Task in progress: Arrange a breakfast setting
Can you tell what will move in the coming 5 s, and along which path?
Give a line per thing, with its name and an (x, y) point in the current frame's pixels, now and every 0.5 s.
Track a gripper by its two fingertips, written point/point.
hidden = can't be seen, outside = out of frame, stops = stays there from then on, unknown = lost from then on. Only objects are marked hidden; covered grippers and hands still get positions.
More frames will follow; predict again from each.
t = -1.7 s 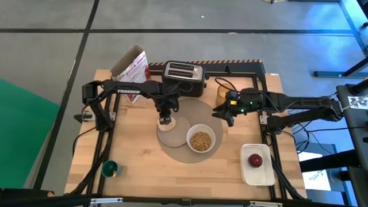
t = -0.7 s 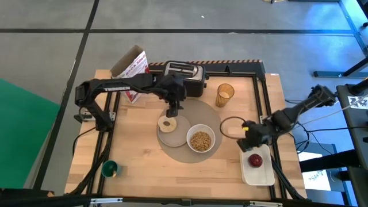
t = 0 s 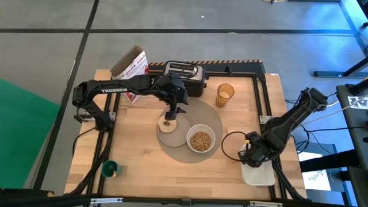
red apple: hidden hidden hidden hidden hidden hidden (205, 112) (203, 110) (200, 109) (198, 107) (198, 102)
robot's left gripper: (188, 105)/(186, 113) (189, 104)/(187, 112) (189, 104)/(188, 112) (189, 104)/(188, 112) (191, 103)/(189, 111) (201, 106)/(198, 118) (206, 103)/(204, 121) (203, 100)/(203, 117) (201, 102)/(203, 116) (203, 102)/(204, 114) (203, 95)/(206, 106)
robot's right gripper: (252, 159)/(258, 157) (253, 160)/(258, 159) (254, 161)/(258, 159) (256, 160)/(256, 160) (251, 158)/(251, 158) (229, 124)/(229, 124) (212, 110)/(212, 110) (206, 107)/(206, 107) (202, 106)/(202, 106) (204, 105)/(204, 105) (202, 101)/(203, 99)

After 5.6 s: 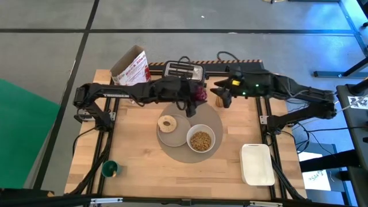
red apple: (199, 94) (198, 80) (198, 81) (200, 82) (202, 82) (203, 82) (204, 84) (204, 86) stops
robot's left gripper: (204, 88)/(207, 101) (204, 74)/(206, 88) (205, 75)/(206, 89) (205, 69)/(203, 83) (211, 75)/(209, 89) (211, 75)/(210, 90) (209, 70)/(209, 88) (209, 78)/(209, 95) (205, 76)/(206, 90) stops
robot's right gripper: (211, 90)/(214, 84) (211, 89)/(213, 81) (216, 88)/(216, 78) (207, 98)/(207, 86) (196, 94)/(196, 79) (199, 95)/(198, 84) (199, 95)/(200, 85) (201, 98)/(203, 87) stops

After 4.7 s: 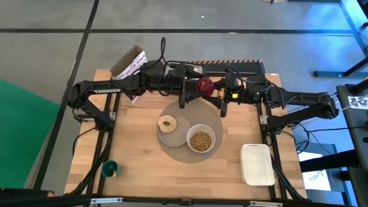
red apple: (205, 87) (203, 87) (203, 86) (201, 83) (194, 83) (189, 108) (181, 124) (179, 126) (177, 129) stops
robot's left gripper: (205, 76)/(206, 92) (204, 78)/(205, 91) (204, 78)/(205, 91) (202, 70)/(204, 83) (196, 74)/(199, 85) (191, 101)/(193, 111) (183, 117)/(185, 127) (179, 121)/(181, 131) (180, 121)/(182, 132) (180, 113)/(182, 126) (178, 99)/(183, 111)
robot's right gripper: (202, 97)/(204, 87) (201, 97)/(204, 87) (201, 97)/(204, 86) (203, 94)/(207, 81) (217, 87)/(222, 75) (221, 89)/(226, 78) (220, 90)/(225, 80) (212, 94)/(219, 84) (212, 93)/(219, 84) (226, 87)/(237, 83) (229, 88)/(235, 85)

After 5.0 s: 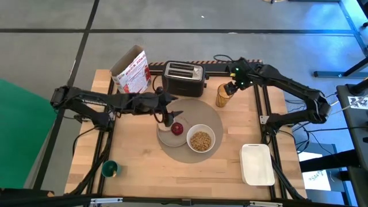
amber drinking glass: (224, 95) (224, 95) (216, 97) (198, 98) (196, 100) (198, 106) (195, 105) stops
robot's left gripper: (178, 99)/(183, 111) (170, 98)/(176, 109) (161, 101)/(167, 111) (182, 90)/(186, 103) (183, 87)/(188, 97) (182, 89)/(187, 99) (180, 90)/(185, 100) (161, 99)/(165, 107) (130, 147)/(134, 153) (122, 161)/(126, 168) (110, 171)/(117, 178)
robot's right gripper: (229, 88)/(235, 85) (229, 91)/(231, 90) (225, 89)/(225, 89) (205, 94)/(205, 94) (202, 97)/(202, 97) (203, 102)/(204, 102) (198, 101)/(201, 99) (202, 95)/(205, 93) (210, 90)/(213, 88) (208, 92)/(210, 89) (205, 90)/(208, 87)

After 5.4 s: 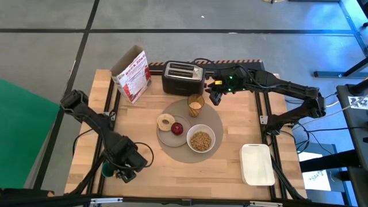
robot's left gripper: (112, 171)/(118, 177) (112, 174)/(115, 177) (111, 174)/(113, 177) (105, 169)/(107, 172) (104, 168)/(106, 170) (121, 159)/(123, 163) (122, 157)/(124, 165) (112, 159)/(111, 167) (114, 166)/(111, 174) (119, 165)/(113, 178) (124, 164)/(120, 174)
robot's right gripper: (206, 90)/(208, 87) (206, 90)/(208, 87) (206, 90)/(208, 87) (201, 90)/(202, 86) (198, 90)/(199, 86) (200, 92)/(201, 88) (200, 95)/(201, 91) (186, 100)/(188, 97) (182, 125)/(184, 122) (185, 129)/(187, 125) (185, 127)/(187, 124)

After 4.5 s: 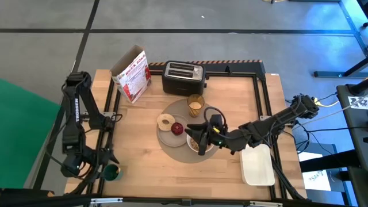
spoon with wooden handle: (117, 171) (117, 171) (117, 171) (116, 171) (113, 169) (123, 137) (136, 99) (147, 87) (156, 82) (167, 80) (184, 94)
robot's left gripper: (119, 165)/(113, 178) (124, 164)/(120, 174) (124, 169)/(120, 175) (121, 172)/(120, 174) (116, 170)/(114, 172) (124, 142)/(123, 144) (131, 86)/(132, 86) (146, 72)/(147, 73) (157, 68)/(158, 68) (158, 69)/(159, 70) (154, 81)/(161, 88)
robot's right gripper: (185, 129)/(187, 125) (185, 127)/(187, 124) (185, 127)/(187, 124) (185, 127)/(187, 124) (183, 129)/(185, 125) (187, 119)/(190, 116) (178, 106)/(180, 102) (176, 86)/(177, 84) (177, 83)/(177, 82) (179, 81)/(179, 81) (196, 89)/(196, 89)

